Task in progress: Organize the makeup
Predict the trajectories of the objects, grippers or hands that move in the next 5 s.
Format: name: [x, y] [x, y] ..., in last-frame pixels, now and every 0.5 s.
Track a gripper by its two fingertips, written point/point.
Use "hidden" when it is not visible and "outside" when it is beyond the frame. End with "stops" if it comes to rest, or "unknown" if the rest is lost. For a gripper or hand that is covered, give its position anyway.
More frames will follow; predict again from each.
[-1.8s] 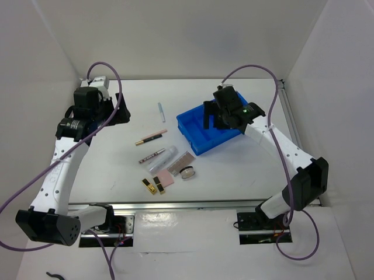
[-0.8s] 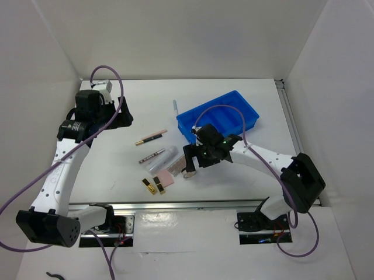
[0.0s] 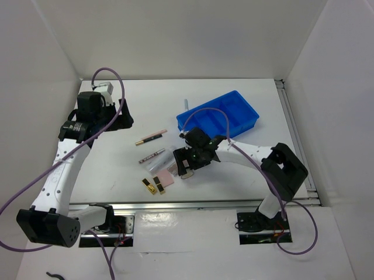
round beige powder jar: [186, 173] [186, 172] [186, 160] hidden [189, 122] [189, 125] hidden hidden [189, 127] stops
light blue makeup stick: [187, 108] [192, 108] [195, 108] hidden hidden hidden hidden [195, 108] stops
robot's right gripper: [180, 174]/[195, 168] [180, 176]/[192, 171] [178, 167]/[190, 161] [181, 127]/[194, 123] [185, 119]/[198, 116] [184, 114]/[196, 112] [164, 137]/[177, 133] [160, 156]/[174, 152] [159, 184]/[166, 179] [158, 191]/[166, 184] [159, 190]/[163, 187]

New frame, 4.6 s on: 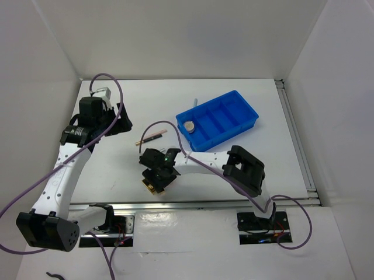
black and gold lipstick: [159, 185] [159, 185] hidden hidden [208, 114] [207, 121] stops
robot's left gripper: [112, 127]/[131, 123] [112, 127]/[131, 123] [112, 127]/[131, 123] [115, 130]/[133, 126] [116, 131]/[134, 127] [116, 131]/[134, 128] [101, 134]/[120, 126] [91, 134]/[110, 123] [90, 135]/[109, 124] [89, 134]/[108, 122] [95, 131]/[115, 121]
robot's right gripper: [158, 191]/[166, 184] [160, 190]/[163, 187] [163, 175]/[167, 172] [200, 120]/[205, 119] [208, 115]/[213, 113] [201, 113]/[206, 112] [156, 176]/[165, 166] [151, 192]/[160, 180] [150, 190]/[154, 185] [158, 173]/[161, 169] [205, 121]/[209, 120]

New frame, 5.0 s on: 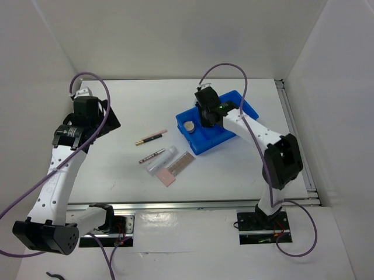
clear plastic bottle: [162, 160] [162, 160] [162, 160] [162, 160] [162, 160] [162, 160] [162, 160] [162, 152] [155, 136] [149, 130] [152, 125]
robot's left gripper: [95, 131]/[115, 121] [97, 130]/[117, 121] [98, 130]/[118, 121] [124, 136]/[141, 135] [151, 157]/[167, 163] [154, 157]/[165, 161] [156, 158]/[168, 163] [158, 155]/[167, 160] [151, 133]/[162, 137] [145, 129]/[156, 131] [149, 124]/[159, 126]
robot's right gripper: [204, 121]/[208, 120] [203, 117]/[215, 114] [167, 134]/[181, 129] [179, 149]/[193, 144] [207, 130]/[223, 130] [209, 129]/[225, 129] [210, 129]/[225, 129] [216, 119]/[231, 120] [232, 99]/[246, 101] [243, 102]/[256, 103] [257, 126]/[270, 128]

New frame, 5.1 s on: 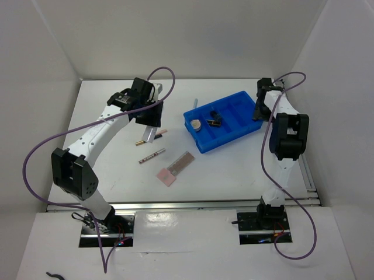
clear plastic bottle: [153, 124] [153, 120] [164, 110] [208, 100] [232, 102] [232, 106] [231, 116] [232, 119] [235, 118] stops
robot's left gripper: [149, 123]/[160, 125] [150, 121]/[161, 123] [157, 112]/[168, 112] [207, 103]/[215, 100] [231, 104]/[237, 100] [230, 109]/[237, 104] [232, 109]/[243, 103] [214, 84]/[214, 84] [198, 103]/[198, 103] [206, 117]/[206, 117] [185, 97]/[185, 97]
robot's right gripper: [260, 124]/[273, 127] [240, 98]/[257, 100] [212, 94]/[218, 95] [246, 95]/[257, 101] [260, 100]/[272, 105] [259, 103]/[272, 109] [258, 103]/[271, 109] [248, 105]/[261, 110] [237, 104]/[250, 109] [230, 103]/[242, 107] [227, 100]/[239, 105]

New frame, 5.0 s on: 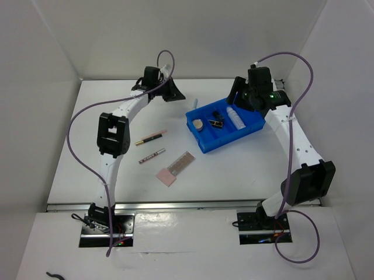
blue divided tray: [227, 121] [232, 129] [233, 129] [233, 129] [233, 129] [233, 129] [233, 129] [234, 129] [235, 129] [225, 110] [210, 109]
round beige powder jar: [198, 125] [204, 137] [206, 138] [206, 138] [206, 138] [206, 138] [206, 138] [205, 136] [205, 132] [196, 110] [182, 106]
black and gold lipstick: [216, 124] [222, 132] [223, 133] [223, 133] [223, 133] [223, 133] [223, 133] hidden [223, 130] [213, 110] [199, 109]
black and gold lipstick: [218, 116] [221, 124] [222, 124] [222, 124] [222, 124] [222, 124] hidden hidden hidden [217, 104] hidden
light blue makeup stick: [195, 108] hidden [194, 109] [194, 109] [194, 109] [194, 109] [185, 96] [164, 83] [155, 86] [151, 87] [150, 86]
robot's left gripper: [185, 99]/[185, 99] [203, 122]/[203, 122] [192, 108]/[203, 107] [189, 107]/[200, 108] [191, 110]/[199, 112] [193, 112]/[196, 113] [181, 97]/[184, 98] [160, 91]/[163, 91] [152, 90]/[155, 90] [149, 91]/[153, 91] [148, 90]/[151, 90]
robot's right gripper: [227, 101]/[239, 105] [222, 101]/[235, 105] [222, 100]/[234, 104] [222, 101]/[235, 104] [222, 100]/[234, 104] [224, 100]/[237, 104] [214, 134]/[226, 135] [207, 148]/[215, 145] [200, 136]/[202, 135] [188, 112]/[190, 112] [165, 108]/[176, 110]

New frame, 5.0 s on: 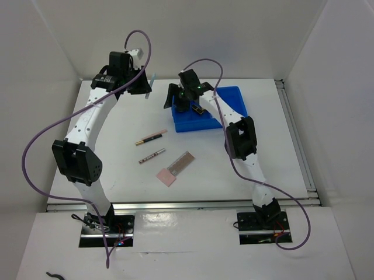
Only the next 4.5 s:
blue divided tray: [209, 109] [209, 109] [209, 109] [203, 109] [200, 109] stops
round beige powder jar: [181, 106] [181, 106] [181, 106] hidden hidden hidden hidden [173, 104] stops
black and gold lipstick: [198, 109] [198, 109] [198, 109] [193, 109] [190, 109] stops
light blue makeup stick: [150, 86] [168, 88] [198, 97] [209, 97] [222, 103] [224, 105] [227, 109] stops
pink makeup stick: [154, 135] [154, 135] [154, 135] [154, 134] [153, 133] hidden hidden [148, 128] [147, 125] [146, 122]
robot's left gripper: [148, 90]/[151, 89] [167, 90]/[170, 90] [196, 100]/[198, 100] [205, 97]/[207, 97] [221, 106]/[223, 105] [217, 102]/[226, 95] [191, 108]/[200, 107] [135, 112]/[151, 112] [136, 116]/[150, 119] [138, 119]/[150, 122]
robot's right gripper: [165, 107]/[176, 110] [235, 81]/[247, 87] [246, 104]/[251, 107] [235, 126]/[236, 126] [252, 118]/[253, 119] [256, 122]/[257, 123] [257, 122]/[259, 123] [257, 121]/[259, 122] [255, 122]/[257, 123] [253, 119]/[256, 120]

